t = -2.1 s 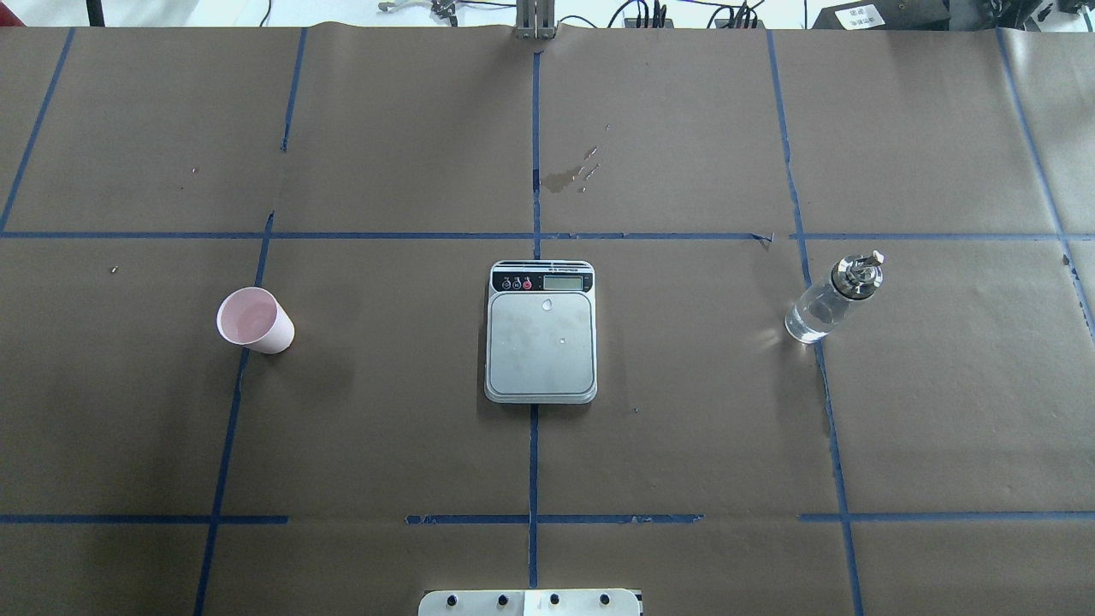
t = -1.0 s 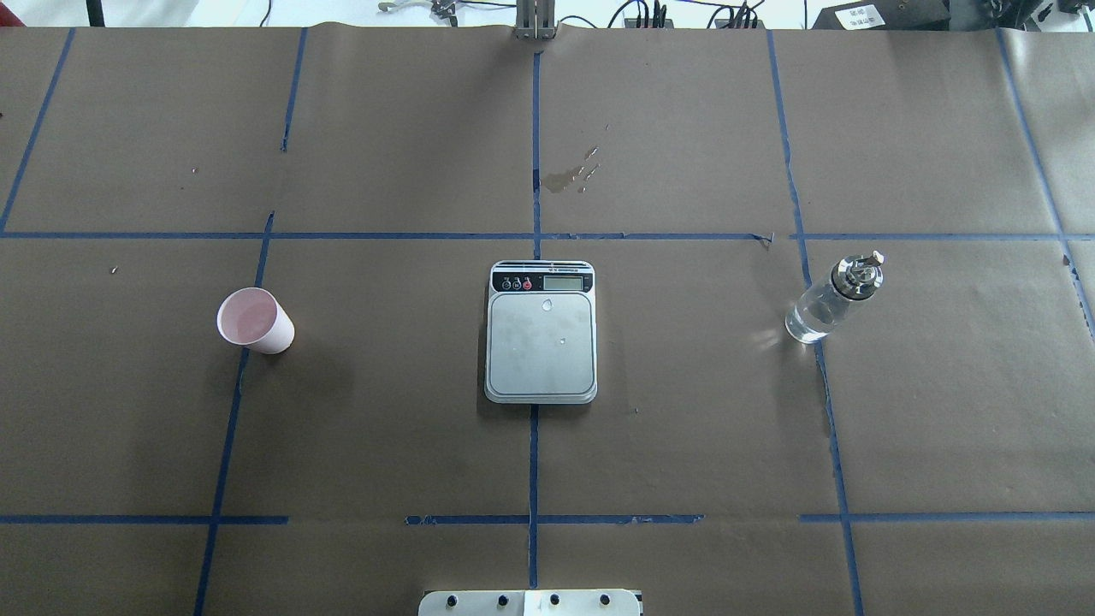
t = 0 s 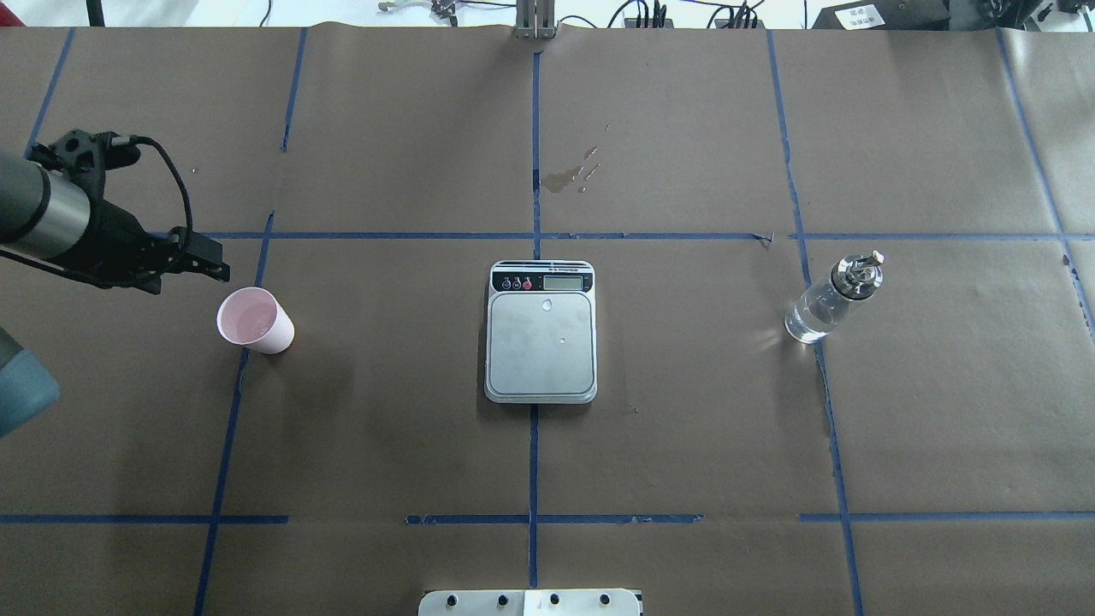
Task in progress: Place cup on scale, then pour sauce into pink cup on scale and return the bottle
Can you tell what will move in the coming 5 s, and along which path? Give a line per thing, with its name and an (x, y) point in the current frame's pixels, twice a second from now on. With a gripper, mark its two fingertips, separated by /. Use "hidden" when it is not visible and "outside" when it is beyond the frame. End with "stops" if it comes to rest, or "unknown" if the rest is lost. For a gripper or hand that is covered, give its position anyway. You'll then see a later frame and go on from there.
pink cup: (257, 320) (257, 320) (257, 320) (257, 320) (259, 317) (288, 280) (377, 250) (504, 279) (534, 309) (541, 326) (542, 329)
robot's left gripper: (159, 281)/(223, 271) (186, 318)/(249, 304) (186, 318)/(248, 304) (200, 328)/(259, 316) (224, 327)/(248, 322) (236, 299)/(238, 298) (344, 243)/(345, 242) (481, 299)/(483, 298) (507, 317)/(508, 316) (513, 339)/(515, 338) (504, 349)/(538, 330)

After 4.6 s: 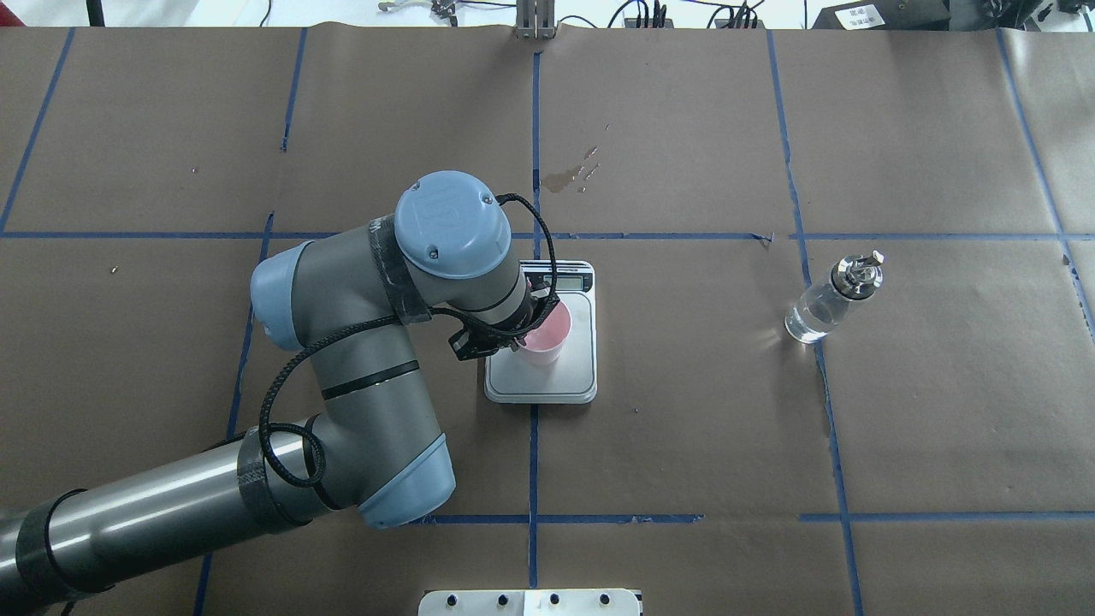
robot's left gripper: (514, 342)/(517, 341) (497, 345)/(544, 321) (431, 265)/(505, 233) (315, 160)/(395, 138) (145, 121)/(231, 121) (79, 137)/(165, 146) (69, 134)/(156, 145) (65, 131)/(152, 141) stops
robot's right gripper: outside (1082, 172)/outside (968, 228)/(1048, 240) (853, 312)/(938, 327) (820, 337)/(897, 350) (820, 320)/(893, 329) (806, 311)/(877, 319) (799, 313)/(869, 321) (799, 313)/(868, 321) (804, 305)/(874, 312) (803, 296)/(872, 303)

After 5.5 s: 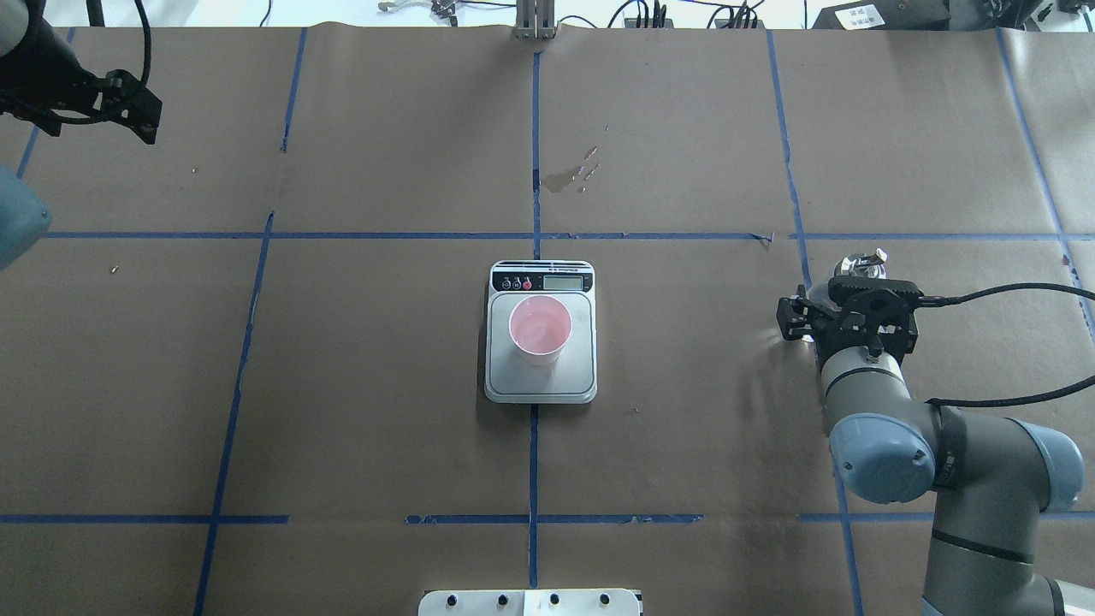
clear glass bottle with metal spout: (835, 298) (817, 286) (784, 258) (754, 231) (745, 225) (733, 221) (713, 231) (692, 236) (675, 226) (668, 215) (666, 219)
robot's left gripper: (60, 127)/(149, 136) (62, 127)/(150, 134) (50, 136)/(139, 145) outside/(22, 150) outside outside outside stops
robot's right gripper: (797, 290)/(864, 296) (794, 280)/(842, 283) (772, 257)/(824, 249) (735, 229)/(786, 211) (721, 216)/(767, 186) (718, 237)/(754, 203) (698, 247)/(722, 211) (679, 245)/(696, 210) (665, 234)/(669, 199) (672, 218)/(660, 185) (678, 212)/(659, 180)

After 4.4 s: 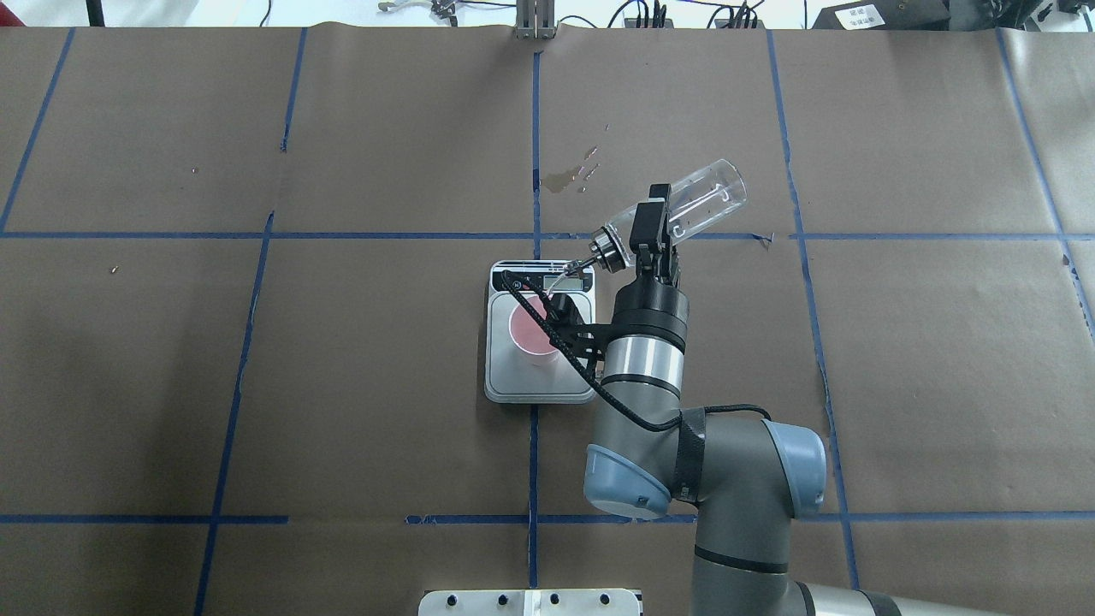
clear glass bottle with metal spout: (669, 214) (667, 218) (664, 221) (662, 228) (663, 246) (671, 253) (701, 257) (754, 279) (799, 293) (826, 295) (838, 296)
robot's right gripper: (669, 222)/(661, 188) (678, 212)/(660, 180) (668, 221)/(650, 188) (663, 246)/(658, 213) (654, 256)/(667, 219) (653, 262)/(686, 224) (674, 261)/(723, 231) (731, 275)/(783, 254) (768, 292)/(817, 277) (798, 291)/(845, 280) (813, 292)/(859, 284)

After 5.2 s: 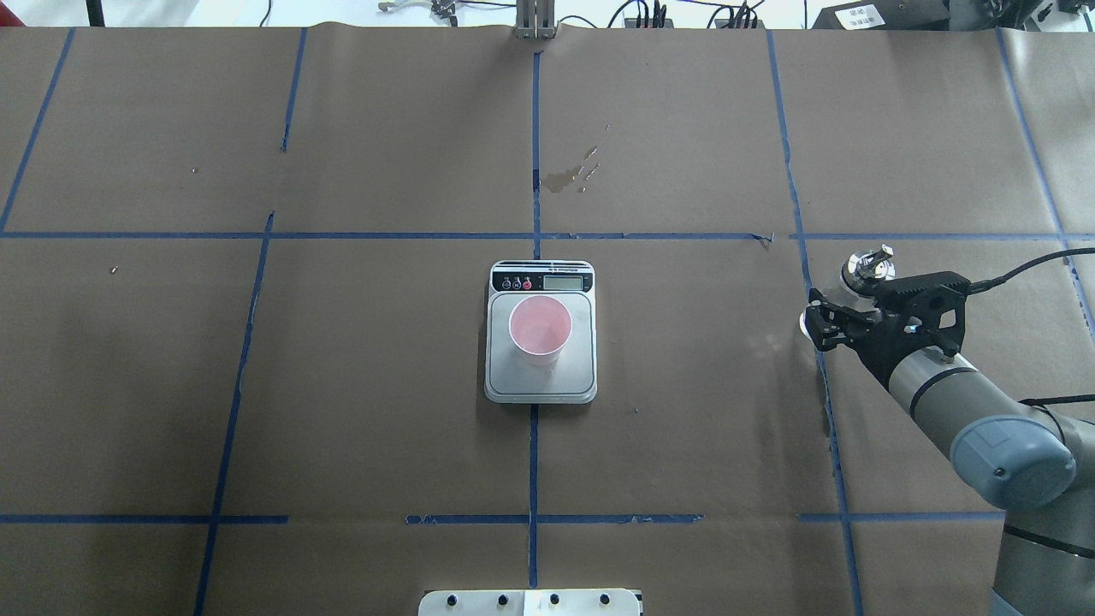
robot's right gripper: (813, 294)/(858, 287) (811, 297)/(856, 291) (813, 300)/(858, 294) (814, 303)/(861, 296) (806, 310)/(868, 300) (827, 346)/(898, 338) (834, 365)/(915, 354) (884, 318)/(977, 294) (976, 221)/(1071, 203) (1087, 181)/outside outside

